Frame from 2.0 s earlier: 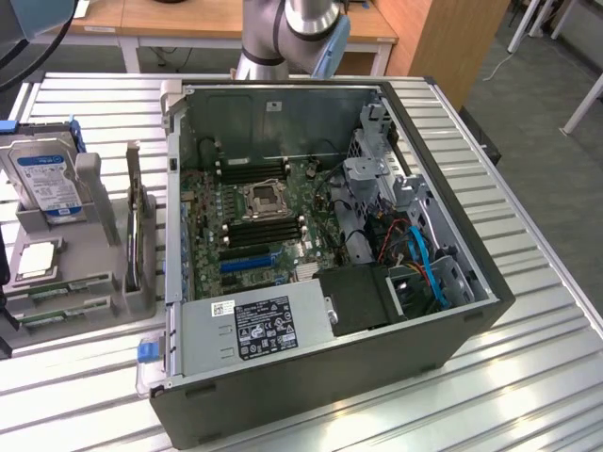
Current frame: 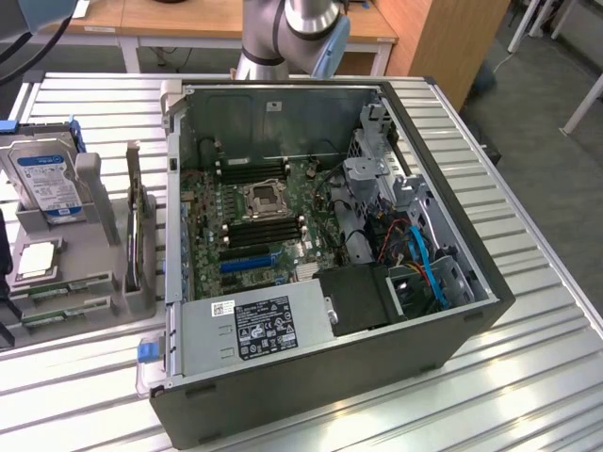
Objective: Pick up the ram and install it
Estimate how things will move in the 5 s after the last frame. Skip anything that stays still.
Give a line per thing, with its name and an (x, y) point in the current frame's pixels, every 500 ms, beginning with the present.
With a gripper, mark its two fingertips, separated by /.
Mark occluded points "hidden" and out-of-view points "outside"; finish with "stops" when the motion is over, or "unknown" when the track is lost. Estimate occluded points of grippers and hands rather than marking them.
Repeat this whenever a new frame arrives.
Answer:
black robot gripper: (21, 318)/(13, 345) (22, 312)/(14, 339) (23, 306)/(15, 333) (24, 301)/(17, 327) (25, 296)/(18, 321) (26, 292)/(19, 317) (27, 289)/(20, 313) (28, 285)/(20, 309) (28, 282)/(21, 305) stops

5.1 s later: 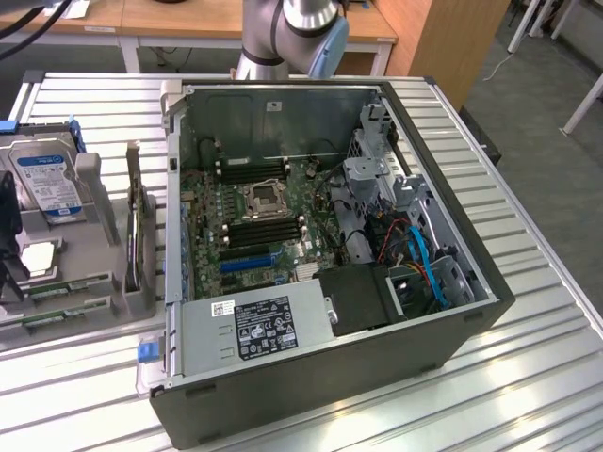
black robot gripper: (29, 277)/(23, 300) (29, 276)/(23, 299) (30, 275)/(23, 298) (30, 273)/(24, 297) (30, 273)/(24, 297) (31, 274)/(25, 297) (33, 276)/(27, 299) (35, 280)/(29, 302) (38, 284)/(32, 306) (41, 288)/(35, 310) (42, 294)/(38, 315)

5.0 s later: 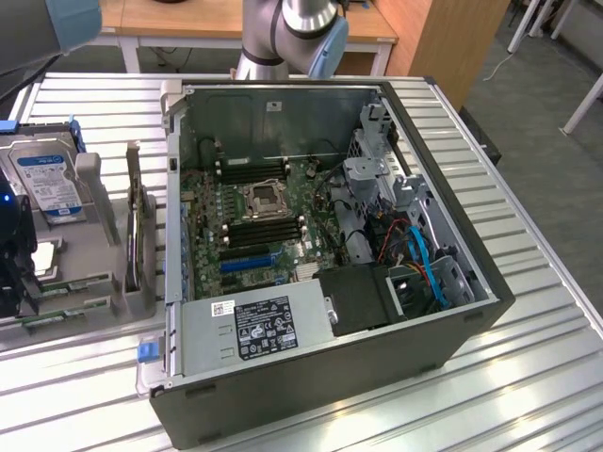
black robot gripper: (42, 294)/(38, 315) (44, 294)/(39, 315) (44, 294)/(40, 315) (45, 293)/(40, 314) (46, 292)/(41, 313) (47, 292)/(42, 313) (53, 291)/(48, 312) (59, 291)/(53, 312) (65, 290)/(59, 311) (69, 289)/(63, 310) (69, 289)/(64, 310)

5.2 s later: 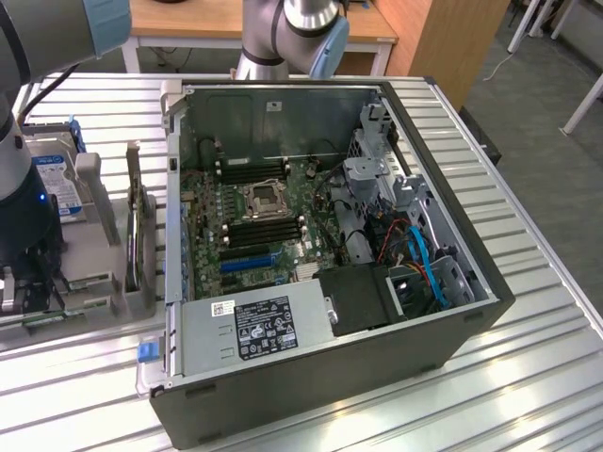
black robot gripper: (70, 289)/(64, 310) (70, 290)/(65, 311) (71, 292)/(67, 313) (72, 295)/(68, 316) (74, 298)/(70, 318) stops

